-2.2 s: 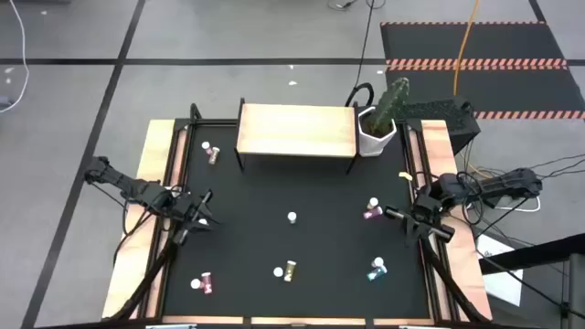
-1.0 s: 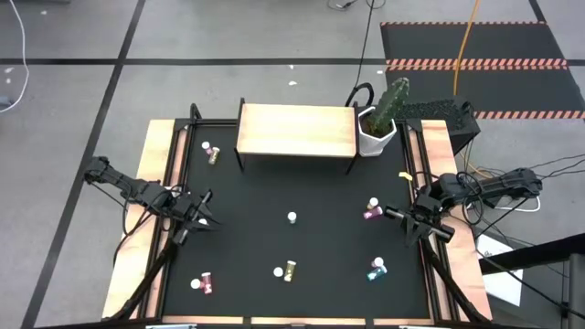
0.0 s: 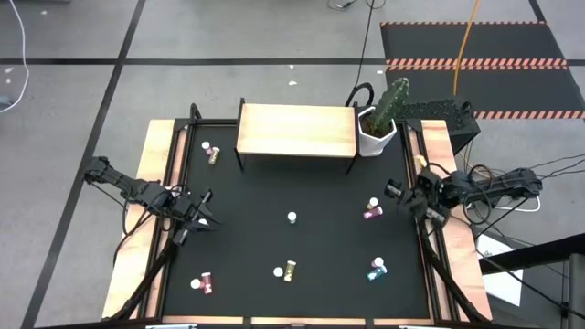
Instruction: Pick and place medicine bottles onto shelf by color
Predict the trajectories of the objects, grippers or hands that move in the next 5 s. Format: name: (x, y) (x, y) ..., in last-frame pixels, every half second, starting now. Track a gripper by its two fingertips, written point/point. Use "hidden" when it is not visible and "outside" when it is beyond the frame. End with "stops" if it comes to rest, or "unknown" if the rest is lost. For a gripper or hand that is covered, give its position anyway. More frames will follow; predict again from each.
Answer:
yellow bottle with white cap: (372, 204) (372, 204) (372, 204) (372, 204) (372, 204) (372, 204) (372, 204) (372, 204) (371, 204) (371, 205) (367, 193)
left gripper: (221, 224)/(215, 230) (218, 218)/(211, 228) (193, 181)/(187, 190) (195, 172)/(190, 183) (228, 150)/(224, 160) (245, 147)/(247, 155) (239, 133)/(248, 140) (234, 127)/(245, 136) stops
right gripper: (397, 206)/(399, 212) (374, 170)/(378, 184) (370, 174)/(371, 185) (367, 163)/(366, 174) (349, 163)/(350, 174) (369, 182)/(369, 196) (369, 193)/(369, 208) (368, 197)/(369, 209) (369, 198)/(369, 210) (370, 200)/(370, 210) (361, 177)/(361, 188)

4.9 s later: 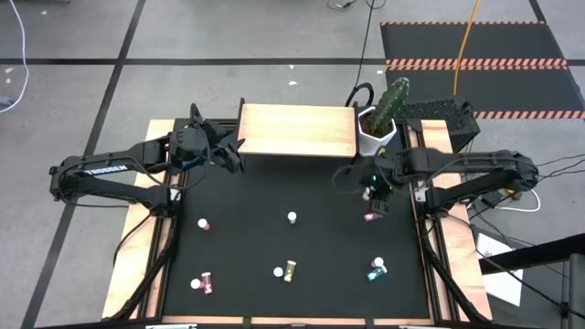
yellow bottle with white cap: (367, 193) hidden hidden hidden hidden hidden hidden (342, 112) stops
left gripper: (235, 130)/(246, 139) (235, 130)/(246, 139) (235, 130)/(245, 140) (235, 130)/(245, 141) (234, 131)/(244, 141) (232, 128)/(243, 137) (231, 127)/(242, 136) (246, 119)/(255, 128) (270, 140)/(277, 148) (278, 164)/(280, 172) (253, 165)/(257, 175)
right gripper: (367, 188)/(367, 199) (336, 133)/(337, 143) (342, 104)/(342, 114) (342, 106)/(342, 116) (342, 108)/(342, 118) (341, 106)/(341, 119) (342, 96)/(341, 111) (342, 139)/(346, 161) (345, 177)/(346, 196) (328, 194)/(327, 210) (305, 201)/(305, 218)

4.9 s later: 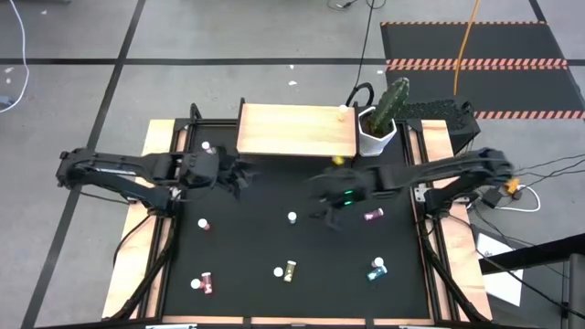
blue bottle with white cap: (292, 218) (292, 218) (292, 218) (292, 218) (301, 184) (313, 142) (322, 109) stops
left gripper: (255, 164)/(259, 174) (245, 168)/(250, 181) (244, 173)/(249, 186) (244, 173)/(249, 186) (244, 171)/(249, 184) stops
right gripper: (308, 198)/(309, 216) (292, 209)/(291, 226) (292, 213)/(292, 224) (292, 213)/(292, 223) (301, 179)/(301, 190) (313, 138)/(313, 148) (322, 104)/(322, 114) (322, 104)/(321, 113) (322, 104)/(320, 114) (321, 104)/(317, 119) (316, 132)/(313, 148)

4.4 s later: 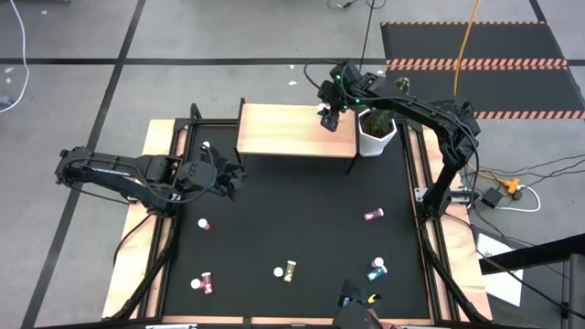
purple bottle with white cap: (374, 215) (374, 215) (374, 215) (374, 215) hidden hidden (373, 215) (404, 270) (411, 298) (410, 315) (409, 319)
left gripper: (244, 164)/(249, 176) (244, 167)/(248, 179) (244, 169)/(248, 182) (241, 176)/(245, 189) (234, 189)/(237, 202) (218, 196)/(223, 208) (212, 196)/(217, 210) (212, 194)/(217, 207) (219, 191)/(225, 203) (228, 188)/(233, 199) (244, 195)/(250, 206)
right gripper: (322, 99)/(318, 113) (317, 126)/(314, 142) (312, 154)/(310, 172) (311, 181)/(310, 201) (317, 210)/(315, 232) (345, 221)/(343, 241) (358, 205)/(365, 222) (357, 200)/(367, 212) (366, 220)/(376, 236) (378, 244)/(389, 266) (391, 262)/(403, 283)

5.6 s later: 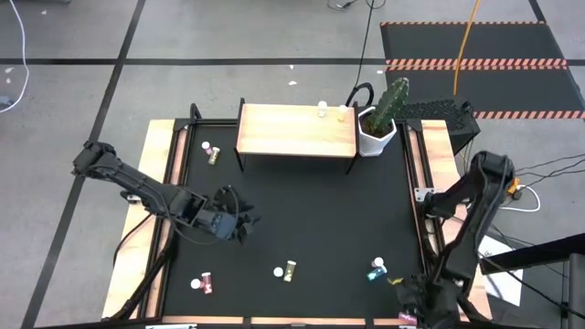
purple bottle with white cap: (409, 319) hidden hidden hidden (358, 241) (348, 218) (341, 203) (341, 202) (342, 201) (339, 196) (334, 188)
left gripper: (255, 207)/(261, 218) (256, 203)/(262, 214) (256, 201)/(262, 212) (256, 202)/(262, 213) (273, 196)/(275, 213) (283, 191)/(289, 214) (295, 189)/(304, 213) (314, 189)/(320, 209) (333, 189)/(336, 206) (337, 185)/(338, 200) (333, 178)/(333, 193)
right gripper: (401, 308)/(412, 323) (406, 313)/(411, 325) (407, 313)/(410, 324) (407, 311)/(410, 322) (375, 255)/(377, 265) (350, 207)/(352, 216) (343, 191)/(346, 201) (341, 189)/(344, 199) (340, 186)/(342, 197) (341, 181)/(344, 194) (345, 174)/(348, 191)

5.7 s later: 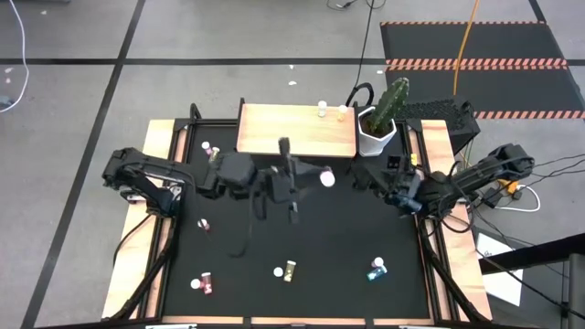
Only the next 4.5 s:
purple bottle with white cap: (326, 176) (313, 162) (310, 164) (308, 164) (307, 166) (307, 163) (307, 157) hidden (301, 107) (302, 108)
left gripper: (326, 168)/(324, 183) (315, 155)/(314, 168) (313, 157)/(312, 169) (311, 158)/(310, 170) (311, 158)/(310, 172) (309, 157)/(307, 174) (288, 145)/(291, 163) (245, 124)/(254, 135) (243, 104)/(252, 115) (243, 98)/(252, 104)
right gripper: (351, 164)/(353, 187) (335, 156)/(339, 177) (320, 146)/(326, 168) (310, 153)/(322, 173) (305, 158)/(318, 173) (306, 156)/(314, 168) (304, 137)/(308, 149) (298, 106)/(299, 115) stops

